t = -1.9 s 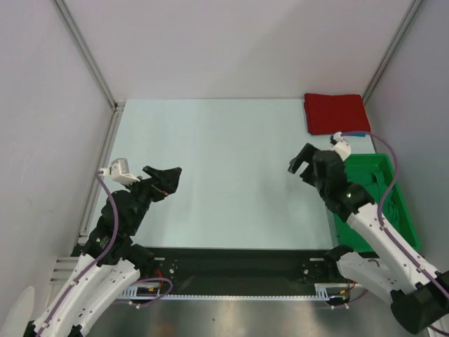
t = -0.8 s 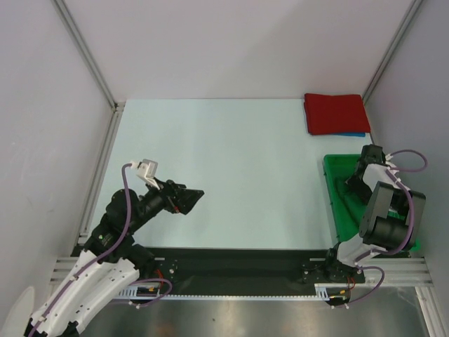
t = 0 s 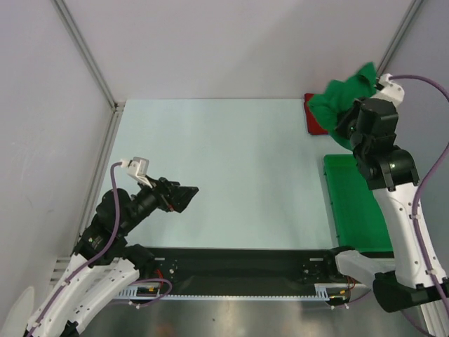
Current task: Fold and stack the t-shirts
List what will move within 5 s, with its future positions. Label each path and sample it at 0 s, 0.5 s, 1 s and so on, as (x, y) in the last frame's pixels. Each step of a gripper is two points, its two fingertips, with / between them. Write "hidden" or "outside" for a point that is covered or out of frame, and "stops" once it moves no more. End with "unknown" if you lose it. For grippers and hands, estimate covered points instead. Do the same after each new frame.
green t-shirt: (344, 106) (256, 196) (248, 217) (248, 218) (244, 209) (222, 162) (185, 129) (197, 152) (197, 158) (200, 165) (222, 187)
robot's left gripper: (180, 182)/(197, 187) (169, 179)/(188, 181) (188, 184)/(206, 184) (216, 192)/(230, 192) (231, 192)/(233, 192) (206, 145)/(206, 145) (125, 83)/(125, 83) (171, 137)/(171, 137) (110, 116)/(110, 116) (115, 65)/(115, 65) (249, 115)/(249, 115)
robot's right gripper: (346, 116)/(346, 116) (253, 201)/(254, 201) (243, 201)/(266, 195) (269, 199)/(281, 199) (267, 203)/(271, 203) (250, 146)/(250, 146) (210, 60)/(210, 60) (243, 117)/(243, 117) (226, 153)/(226, 153) (216, 147)/(216, 147) (293, 166)/(293, 166)

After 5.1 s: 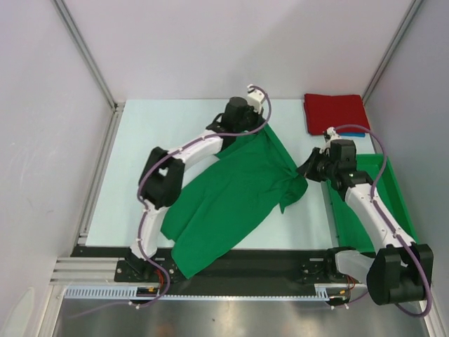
green t-shirt: (232, 197) (229, 199) (229, 199) (229, 195) (229, 182) (227, 173) stops
robot's left gripper: (262, 119)/(262, 119) (216, 109)/(236, 112) (193, 200)/(210, 197) (201, 205)/(208, 203) (196, 164)/(197, 164) (179, 172)/(190, 169) (191, 216)/(200, 211) (198, 220)/(208, 214) (197, 220)/(205, 215) (198, 217)/(198, 217) (196, 212)/(196, 212)
robot's right gripper: (299, 170)/(299, 170) (298, 174)/(302, 176) (289, 181)/(304, 185) (285, 202)/(295, 205) (287, 203)/(287, 203) (287, 197)/(289, 198) (278, 202)/(282, 202) (279, 207)/(284, 208) (278, 207)/(283, 208) (272, 208)/(281, 210) (263, 214)/(272, 216)

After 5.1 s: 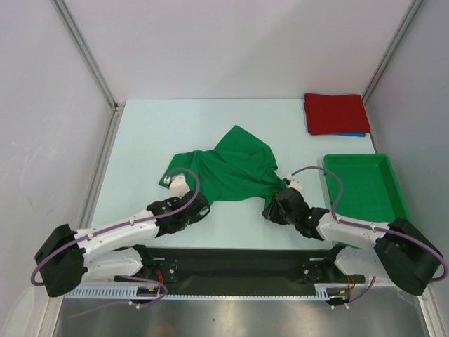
green t-shirt: (227, 173) (227, 173) (229, 171) (239, 162) (234, 146) (230, 132) (231, 140) (222, 176) (235, 199) (235, 191) (227, 178)
robot's left gripper: (196, 212)/(196, 212) (196, 213)/(196, 213) (194, 211)/(194, 211) (167, 166)/(167, 166) (136, 123)/(136, 123) (102, 84)/(102, 84) (84, 88)/(84, 88) (40, 122)/(40, 122) (115, 107)/(115, 107) (161, 128)/(161, 128) (159, 120)/(159, 120)
robot's right gripper: (264, 212)/(269, 214) (264, 206)/(269, 208) (271, 206)/(271, 206) (322, 170)/(322, 170) (362, 120)/(362, 120) (379, 78)/(379, 78) (392, 61)/(392, 61) (399, 112)/(399, 112) (355, 87)/(355, 87) (291, 112)/(291, 112) (282, 104)/(282, 104)

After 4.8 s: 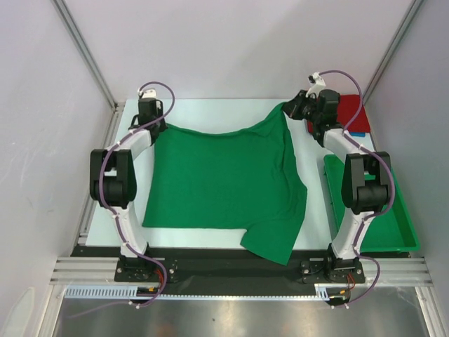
green t-shirt: (229, 181) (224, 165) (215, 125) (195, 133) (199, 164) (217, 185) (217, 180) (217, 185) (216, 188) stops
robot's left gripper: (161, 124)/(161, 124) (149, 122)/(149, 122) (113, 47)/(113, 47) (31, 24)/(31, 24) (56, 48)/(56, 48) (151, 127)/(151, 127) (161, 118)/(161, 118) (159, 127)/(159, 127) (155, 139)/(155, 139) (153, 149)/(153, 149) (151, 152)/(151, 152)
robot's right gripper: (282, 106)/(282, 106) (283, 103)/(283, 103) (315, 48)/(315, 48) (385, 64)/(385, 64) (384, 73)/(384, 73) (291, 113)/(291, 113) (274, 117)/(274, 117) (280, 135)/(280, 135) (278, 150)/(278, 150) (278, 163)/(278, 163) (278, 168)/(278, 168)

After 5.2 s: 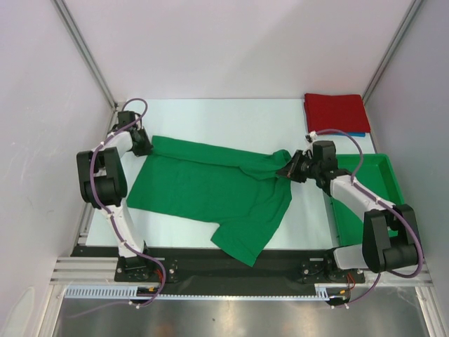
robot's left gripper: (151, 153)/(151, 153) (151, 152)/(151, 152) (151, 152)/(151, 152) (150, 152)/(150, 152) (141, 147)/(147, 143) (162, 146)/(165, 144) (161, 147)/(165, 145) (161, 147)/(165, 145) (160, 148)/(164, 146) (157, 145)/(161, 143) (187, 145)/(192, 143)
robot's right gripper: (277, 173)/(277, 173) (277, 182)/(277, 182) (274, 185)/(274, 185) (274, 187)/(275, 189) (294, 157)/(306, 163) (283, 159)/(290, 163) (285, 160)/(290, 162) (288, 157)/(290, 158) (298, 163)/(298, 163) (300, 156)/(301, 156) (289, 165)/(302, 169)

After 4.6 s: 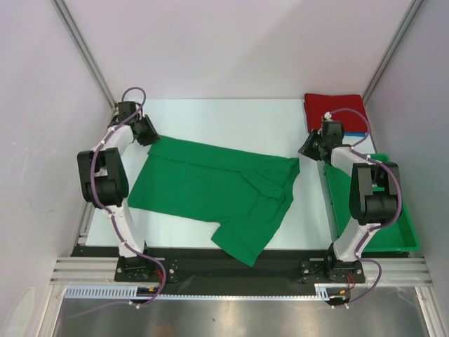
robot's left gripper: (157, 141)/(161, 139) (205, 161)/(211, 160) (226, 184)/(231, 183) (231, 177)/(236, 177) (247, 176)/(252, 175) (245, 179)/(251, 179) (251, 177)/(259, 177) (255, 177)/(255, 177) (249, 175)/(249, 175) (245, 183)/(245, 183) (240, 190)/(242, 191)
robot's right gripper: (300, 151)/(304, 153) (278, 176)/(292, 179) (274, 189)/(283, 192) (277, 179)/(277, 179) (276, 161)/(276, 161) (277, 157)/(277, 158) (277, 157)/(277, 157) (276, 156)/(276, 156) (276, 160)/(276, 160) (275, 187)/(275, 187) (273, 194)/(273, 194)

